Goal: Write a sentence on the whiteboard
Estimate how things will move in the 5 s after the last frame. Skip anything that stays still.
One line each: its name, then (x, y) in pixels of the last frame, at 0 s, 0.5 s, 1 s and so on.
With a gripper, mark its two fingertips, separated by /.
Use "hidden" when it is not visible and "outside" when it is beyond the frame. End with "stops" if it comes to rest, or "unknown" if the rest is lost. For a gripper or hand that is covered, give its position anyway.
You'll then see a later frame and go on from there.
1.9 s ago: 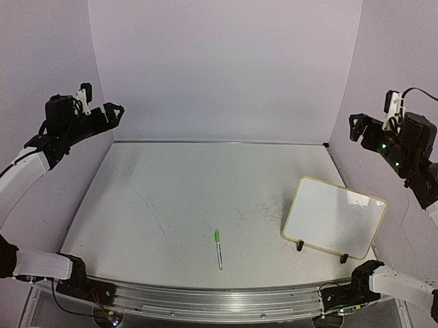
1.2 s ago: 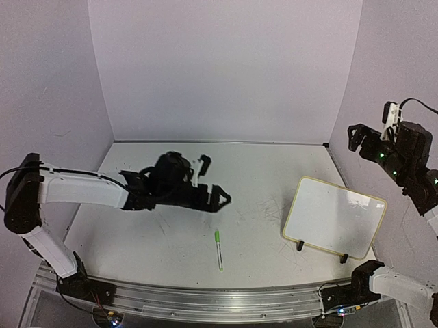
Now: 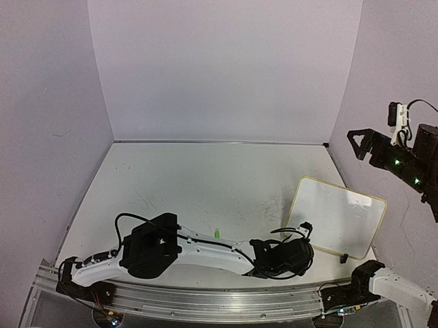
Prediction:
yellow-framed whiteboard: (334, 218) (334, 218) (332, 217) (302, 201) (243, 176) (205, 169) (199, 178) (199, 178) (201, 178) (202, 178) (209, 181)
left gripper: (305, 250)/(296, 247) (302, 248)/(297, 246) (296, 244)/(292, 243) (266, 225)/(262, 224) (217, 205)/(213, 205) (187, 204)/(183, 204) (187, 216)/(182, 217) (189, 215)/(179, 216) (182, 206)/(175, 205) (175, 196)/(170, 193) (184, 202)/(180, 198)
right gripper: (347, 135)/(349, 132) (347, 136)/(349, 132) (345, 137)/(346, 134) (336, 139)/(337, 136) (312, 148)/(313, 145) (257, 180)/(258, 177) (225, 208)/(228, 203) (223, 211)/(229, 207) (225, 209)/(231, 207) (228, 208)/(232, 206) (233, 209)/(239, 206)

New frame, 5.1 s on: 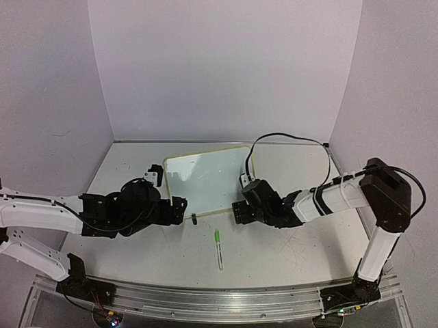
white marker pen: (219, 251) (219, 251) (221, 250) (225, 227) (224, 216) (225, 218) (224, 212) (217, 167) (231, 136) (233, 131) (237, 135)
green marker cap: (217, 236) hidden hidden (211, 202) (207, 208) (207, 212) (205, 207) (196, 170) (205, 143) (204, 141) (207, 146)
left gripper: (187, 204)/(183, 200) (182, 196)/(179, 193) (175, 191)/(172, 188) (188, 194)/(187, 190) (210, 207)/(211, 203) (212, 215)/(213, 211) (211, 210)/(211, 207) (202, 171)/(202, 168) (211, 144)/(210, 141) (212, 141)/(211, 138) (216, 146)/(214, 143)
right gripper: (233, 208)/(240, 205) (208, 240)/(213, 235) (216, 246)/(220, 244) (223, 228)/(226, 226) (223, 218)/(225, 214) (224, 219)/(226, 217) (226, 216)/(231, 214) (240, 191)/(260, 188) (222, 148)/(231, 145) (219, 143)/(222, 139) (219, 142)/(220, 138)

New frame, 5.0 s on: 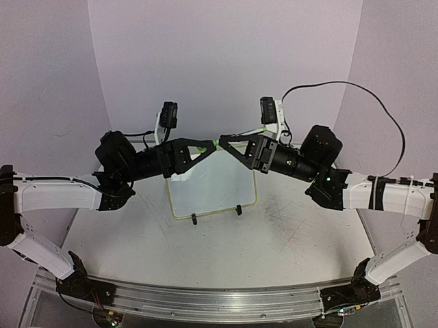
white marker pen: (237, 135) (239, 137) (240, 137) (240, 136) (240, 136) (257, 138) (271, 146) (273, 157) stops
green marker cap: (207, 146) (208, 148) (209, 148) (208, 147) (208, 147) (197, 155) hidden hidden hidden hidden (136, 219)
left gripper: (216, 146)/(214, 143) (216, 148)/(215, 144) (217, 148)/(216, 144) (216, 147)/(215, 143) (216, 147)/(215, 143) (204, 155)/(203, 152) (177, 180)/(177, 177) (140, 218)/(143, 216) (134, 221)/(140, 219) (133, 220)/(143, 218) (134, 212)/(142, 209)
right gripper: (219, 142)/(220, 138) (218, 144)/(219, 140) (219, 142)/(220, 138) (219, 141)/(220, 137) (219, 141)/(220, 136) (240, 140)/(242, 136) (256, 147)/(258, 143) (259, 160)/(262, 155) stops

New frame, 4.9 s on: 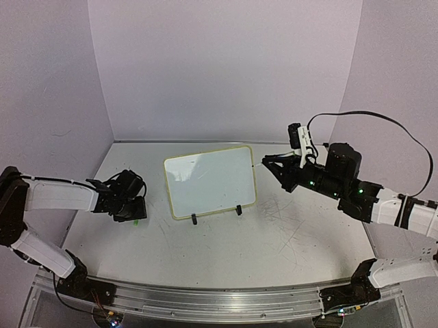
white marker pen: (276, 159) (261, 162) (245, 158) (236, 150) (234, 149) (224, 150) (206, 152) (194, 156) (188, 159) stops
left gripper: (131, 219)/(144, 217) (145, 186)/(133, 181) (153, 179)/(143, 174) (158, 182)/(155, 178) (161, 182)/(159, 178) (163, 183)/(161, 180) (168, 181)/(166, 178) (171, 180)/(169, 177) (171, 182)/(170, 179) stops
right gripper: (262, 162)/(264, 158) (248, 166)/(251, 162) (232, 162)/(235, 158) (223, 155)/(226, 151) (221, 153)/(224, 149) (212, 154)/(215, 150) (196, 157)/(198, 153) (183, 160)/(186, 156) (179, 162)/(182, 159) stops

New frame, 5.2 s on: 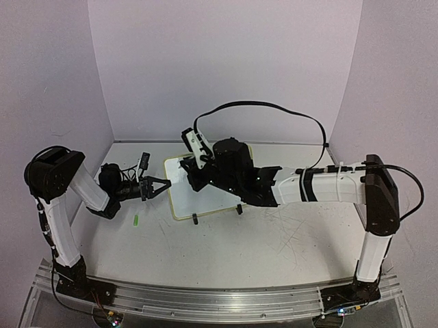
white marker pen: (189, 161) (185, 159) (181, 160) (181, 159) (181, 159) (180, 160) (177, 159) (174, 161) (175, 162) (176, 167) (182, 170)
right gripper: (179, 163)/(183, 159) (176, 161)/(180, 158) (173, 161)/(177, 158) (173, 161)/(177, 158) (173, 161)/(177, 158) (173, 161)/(177, 159) (171, 160)/(174, 158) (168, 162)/(172, 160) (168, 164)/(172, 162) (170, 169)/(174, 166) (176, 171)/(179, 169)

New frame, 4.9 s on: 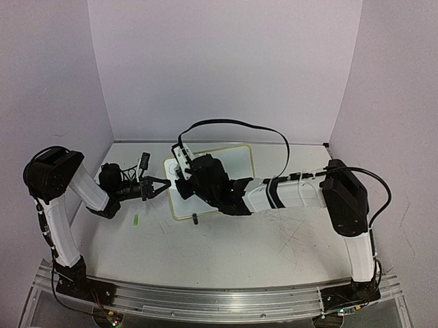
white marker pen: (181, 169) (183, 170) (183, 171) (180, 171) (175, 169) (185, 163) (185, 161) (185, 161) (184, 164) (185, 169) (185, 170)
right gripper: (176, 171)/(179, 169) (177, 171)/(181, 169) (177, 173)/(181, 171) (174, 173)/(178, 171) (169, 171)/(172, 168) (177, 165)/(181, 162) (179, 162)/(182, 159) (178, 163)/(182, 160) (178, 166)/(181, 163) (178, 171)/(182, 168) (179, 172)/(182, 169)

